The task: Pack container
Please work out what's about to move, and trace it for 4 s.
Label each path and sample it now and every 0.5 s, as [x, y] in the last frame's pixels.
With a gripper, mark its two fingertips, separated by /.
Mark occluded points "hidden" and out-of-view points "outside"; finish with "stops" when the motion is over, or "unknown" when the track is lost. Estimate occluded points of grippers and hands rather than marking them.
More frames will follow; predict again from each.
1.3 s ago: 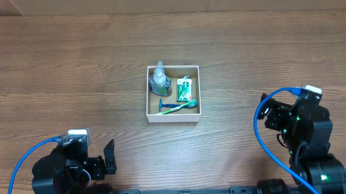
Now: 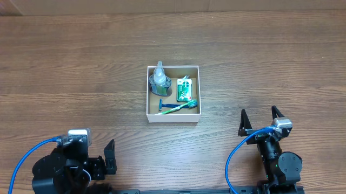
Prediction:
robot's left gripper: [79, 142]/[113, 142] [79, 142]/[113, 142] [78, 139]/[112, 139] [89, 115]/[120, 118] [89, 112]/[119, 114] stops

